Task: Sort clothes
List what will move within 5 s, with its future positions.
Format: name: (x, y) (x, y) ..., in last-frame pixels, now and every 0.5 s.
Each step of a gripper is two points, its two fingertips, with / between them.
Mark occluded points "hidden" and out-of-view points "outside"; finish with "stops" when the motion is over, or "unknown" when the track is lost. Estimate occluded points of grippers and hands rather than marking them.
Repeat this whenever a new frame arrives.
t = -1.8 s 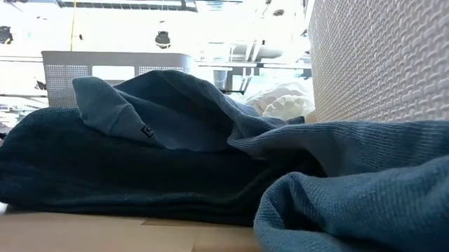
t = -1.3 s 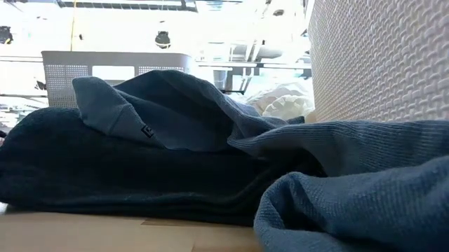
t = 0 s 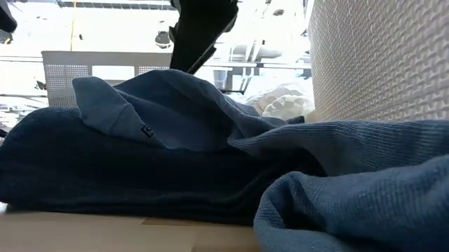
left gripper: (0, 24)/(14, 29) (18, 32)/(43, 35) (49, 34)/(66, 38) (65, 29)/(71, 27) (60, 28)/(65, 25) (67, 27)/(73, 24) (73, 27)/(79, 24) (60, 29)/(65, 26) (31, 29)/(37, 25) (14, 43)/(21, 38) (14, 42)/(21, 37)
right gripper: (170, 85)/(177, 87) (154, 79)/(162, 87) (125, 62)/(139, 77) (107, 49)/(125, 71) (105, 47)/(123, 69) (105, 48)/(123, 69) (105, 48)/(123, 69) (105, 48)/(123, 69) (72, 17)/(97, 48) (81, 14)/(105, 54) (180, 90)/(192, 101)

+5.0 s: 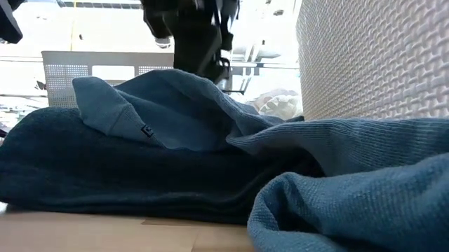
gray sock: hidden hidden hidden hidden hidden hidden (169, 89) (150, 47) (128, 10) (156, 43) hidden
left gripper: (14, 42)/(21, 37) (14, 42)/(21, 37) (14, 42)/(21, 37) (13, 42)/(20, 37) (13, 41)/(20, 36) (13, 41)/(20, 36) (13, 41)/(20, 36) (12, 40)/(19, 35) (10, 39)/(17, 33) (11, 33)/(18, 27) (13, 32)/(20, 27)
right gripper: (180, 90)/(192, 101) (203, 102)/(210, 118) (165, 83)/(176, 94) (168, 84)/(179, 95) (179, 93)/(188, 103) (196, 110)/(200, 114) (163, 63)/(169, 64) (159, 13)/(163, 15) outside (166, 15)/(169, 17) (160, 60)/(166, 64)

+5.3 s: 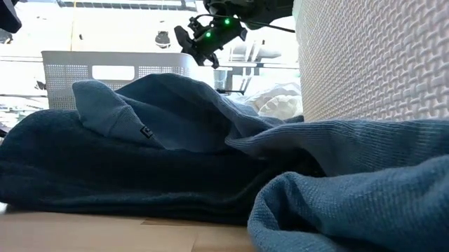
left gripper: (14, 32)/(21, 27) (13, 30)/(20, 24) (12, 28)/(18, 22) (13, 27)/(19, 21) (13, 22)/(20, 15) (13, 20)/(20, 14) (16, 20)/(22, 13) (18, 19)/(24, 13) (18, 18)/(25, 13) (18, 18)/(25, 12) (28, 14)/(34, 8)
right gripper: (167, 70)/(176, 76) outside outside outside outside (162, 28)/(169, 31) (158, 35)/(165, 38) (161, 63)/(172, 75) (166, 74)/(181, 91) (174, 90)/(185, 98) (178, 94)/(186, 94)

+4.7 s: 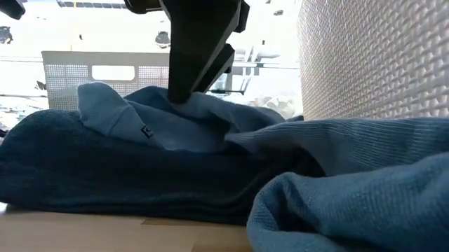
blue sock with tag: (294, 163) (289, 154) (208, 140) (173, 66) (171, 53) (163, 37) (155, 21) (150, 10) (150, 19) (152, 39) hidden
left gripper: (18, 17)/(25, 12) (34, 12)/(40, 6) outside outside outside outside outside outside outside (150, 11)/(154, 8) (151, 47)/(155, 46)
right gripper: (177, 102)/(186, 105) (179, 88)/(185, 87) (174, 28)/(181, 27) outside outside outside outside outside outside outside outside

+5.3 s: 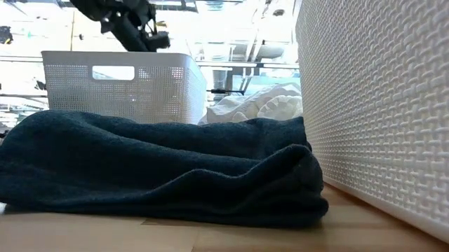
left gripper: (152, 69)/(156, 68) (138, 76)/(161, 73) (138, 54)/(159, 71) (132, 35)/(147, 50) (126, 15)/(136, 29) (122, 0)/(126, 12) outside outside outside outside (32, 0)/(93, 29)

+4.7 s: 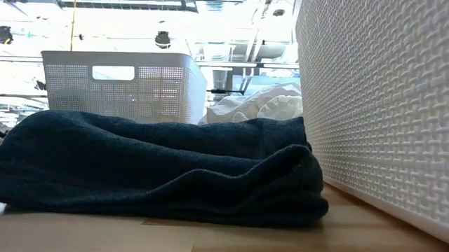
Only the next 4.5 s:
dark teal towel: (160, 169) (160, 169) (160, 169) (160, 169) (160, 170) (166, 172) (192, 177) (201, 158) (200, 124) (199, 89)
left gripper: outside (37, 12)/(99, 38) (60, 66)/(125, 78) (69, 85)/(134, 97) (84, 112)/(141, 119) (93, 134)/(144, 140) (118, 166)/(149, 163) (128, 156)/(149, 151) (128, 119)/(146, 116) (129, 82)/(142, 81)

